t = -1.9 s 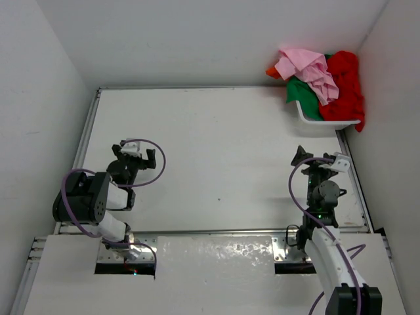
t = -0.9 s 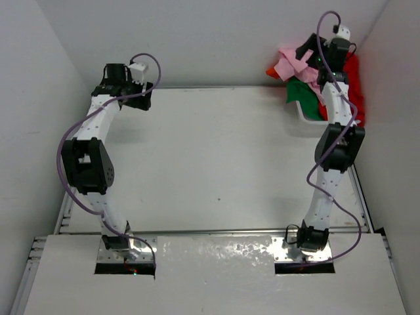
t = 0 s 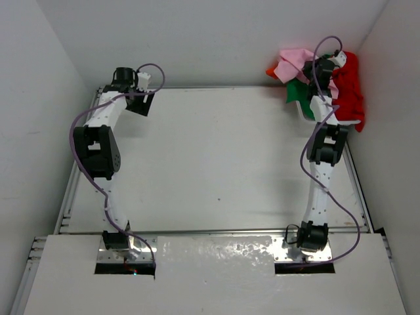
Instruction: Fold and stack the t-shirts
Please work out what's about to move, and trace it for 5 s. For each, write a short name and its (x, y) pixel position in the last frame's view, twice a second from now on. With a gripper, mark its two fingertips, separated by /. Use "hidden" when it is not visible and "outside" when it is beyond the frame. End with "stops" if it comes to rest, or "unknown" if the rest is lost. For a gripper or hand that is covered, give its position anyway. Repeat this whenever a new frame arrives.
pink t-shirt: (305, 72) (305, 70) (293, 71) (250, 127) (222, 171) (222, 171) (220, 169) (204, 147) (193, 136) (193, 134) (224, 166)
robot's left gripper: (132, 108)/(148, 114) (132, 109)/(148, 115) (131, 108)/(148, 114) (120, 103)/(139, 107) (115, 110)/(133, 114) (180, 163)/(191, 176) (194, 179)/(195, 179) (140, 114)/(141, 115) (129, 104)/(131, 105) (114, 78)/(116, 79) (218, 175)/(218, 195)
robot's right gripper: (307, 62)/(308, 63) (306, 58)/(306, 59) (321, 11)/(321, 11) (233, 87)/(237, 86) (234, 133)/(242, 131) (228, 179)/(239, 175) (232, 185)/(233, 185) (267, 130)/(267, 130) (263, 112)/(263, 111) (255, 99)/(256, 99) (264, 105)/(280, 103)

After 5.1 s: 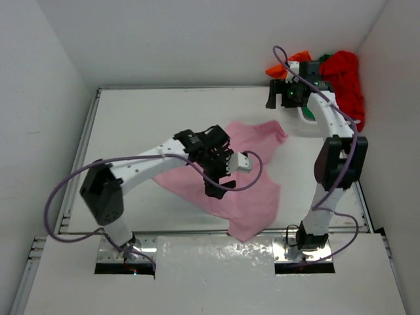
pink t-shirt: (233, 177) (233, 177) (234, 175) (225, 160) (219, 144) (219, 144) (219, 137) (224, 80) (215, 97) (210, 129) (209, 152)
robot's left gripper: (221, 177)/(221, 198) (145, 145)/(162, 159) (142, 170)/(159, 180) (156, 177)/(157, 178) (154, 169)/(155, 170) (153, 169)/(154, 170) (150, 170)/(151, 170) (135, 45)/(136, 46) (132, 82)/(134, 83) (133, 180)/(134, 181) (134, 169)/(135, 170)
robot's right gripper: (267, 107)/(287, 105) (273, 150)/(291, 150) (269, 207)/(288, 210) (267, 181)/(267, 181) (244, 139)/(262, 136) (253, 175)/(268, 175) (252, 167)/(252, 167) (275, 56)/(275, 56) (268, 96)/(269, 96) (257, 193)/(258, 193) (255, 176)/(256, 176)

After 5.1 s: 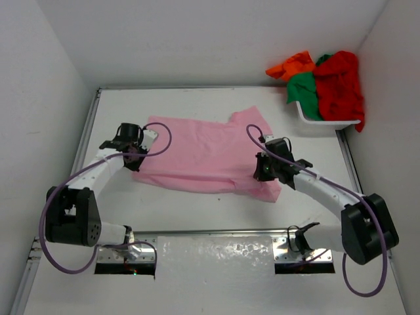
robot's right gripper: (255, 175)/(256, 175) (257, 173)/(258, 173) (257, 180)/(259, 180) (254, 186)/(261, 185) (259, 202)/(260, 202) (259, 199)/(262, 200) (258, 181)/(262, 183) (259, 186)/(260, 186) (275, 165)/(276, 165) (265, 157)/(275, 156) (245, 158)/(257, 154)

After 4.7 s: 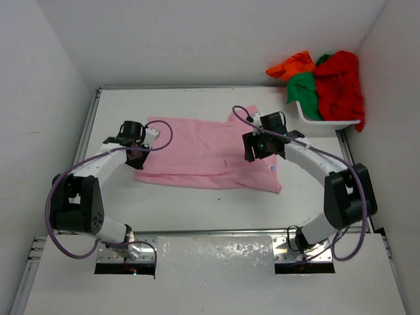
pink t-shirt: (209, 152) (209, 152) (213, 143) (222, 106) (224, 72) (203, 133) (199, 148) (198, 149) (198, 149) (199, 147) (200, 141)
robot's left gripper: (139, 166)/(140, 167) (139, 167)/(140, 168) (139, 167)/(140, 168) (147, 73)/(148, 74) (138, 51)/(139, 52) (135, 167)/(137, 168) (122, 167)/(129, 178) (126, 193)/(130, 208) (127, 199)/(127, 200) (132, 182)/(133, 184) (124, 164)/(125, 165)
robot's right gripper: (247, 157)/(259, 153) (245, 155)/(255, 151) (250, 152)/(251, 152) (266, 36)/(266, 36) (275, 30)/(275, 30) (249, 171)/(250, 170) (252, 182)/(252, 182) (253, 183)/(253, 183) (254, 186)/(254, 186) (255, 179)/(255, 179) (250, 146)/(251, 146)

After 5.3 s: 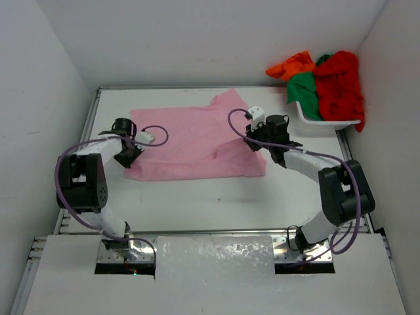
pink t-shirt: (198, 140) (196, 138) (195, 137) (195, 136) (195, 136) (195, 136) (195, 144) (196, 164) (196, 175) stops
robot's left gripper: (128, 166)/(129, 167) (124, 161)/(125, 162) (124, 159)/(126, 159) (98, 135)/(109, 138) (110, 158)/(123, 161) (119, 166)/(131, 166) (127, 167)/(128, 167) (120, 204)/(122, 205) (94, 175)/(109, 178) (102, 144)/(117, 142) (120, 146)/(134, 145)
robot's right gripper: (245, 138)/(246, 138) (244, 132)/(244, 131) (241, 130)/(242, 130) (243, 121)/(251, 118) (259, 142)/(276, 144) (254, 161)/(264, 166) (258, 168)/(259, 169) (267, 202)/(268, 202) (272, 179)/(287, 184) (245, 114)/(256, 115) (231, 119)/(242, 118)

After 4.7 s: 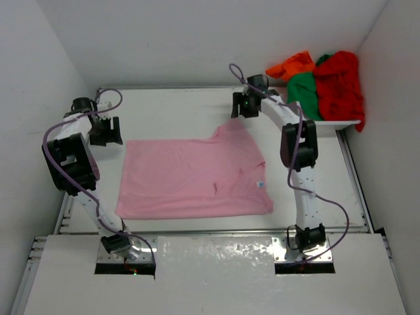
pink t-shirt: (196, 175) (196, 175) (196, 176) (194, 180) (193, 186) (193, 188) stops
robot's left gripper: (109, 144)/(124, 143) (122, 144)/(136, 143) (133, 143)/(134, 143) (127, 142)/(128, 143) (123, 159)/(124, 159) (124, 167)/(124, 168) (121, 175)/(125, 180) (112, 163)/(117, 170) (132, 161)/(137, 167) (122, 169)/(129, 173) (122, 169)/(129, 174)
robot's right gripper: (234, 117)/(246, 117) (231, 120)/(241, 119) (234, 122)/(235, 122) (241, 142)/(241, 142) (250, 159)/(250, 159) (251, 172)/(252, 172) (252, 183)/(253, 183) (252, 181)/(258, 179) (221, 184)/(223, 181) (219, 187)/(221, 184) (222, 190)/(222, 189)

